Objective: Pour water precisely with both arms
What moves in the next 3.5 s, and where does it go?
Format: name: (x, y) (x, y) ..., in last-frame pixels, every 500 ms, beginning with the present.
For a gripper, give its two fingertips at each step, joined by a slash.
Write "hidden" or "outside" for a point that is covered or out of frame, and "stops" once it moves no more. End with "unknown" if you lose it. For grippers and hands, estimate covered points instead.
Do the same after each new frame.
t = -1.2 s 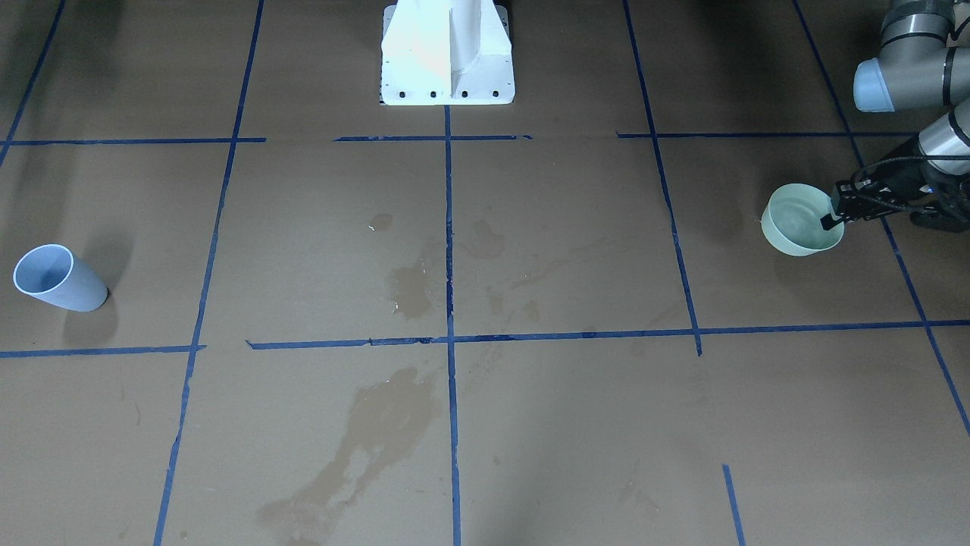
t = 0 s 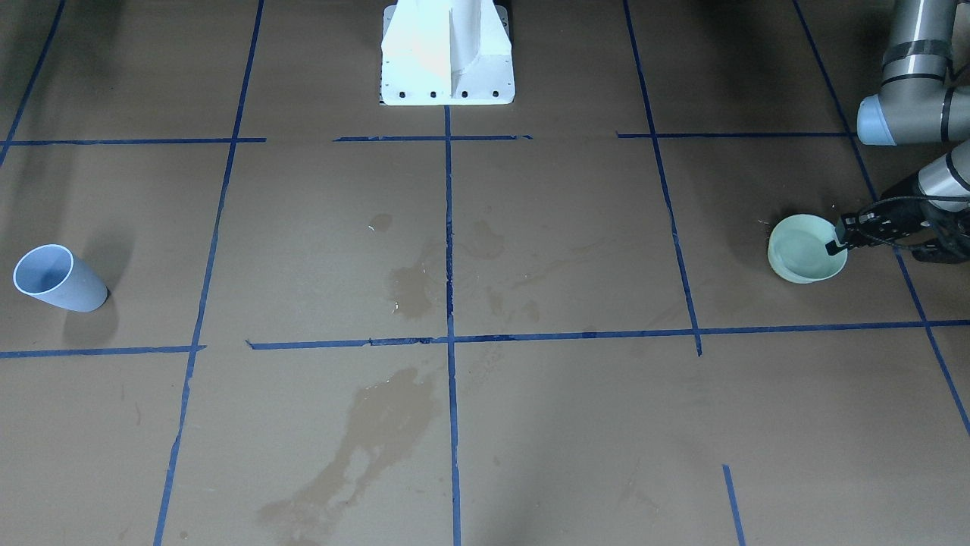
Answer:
robot's left gripper: (831, 252)/(829, 252) (843, 258)/(818, 256) (865, 262)/(822, 257) (930, 260)/(880, 251) outside outside outside outside

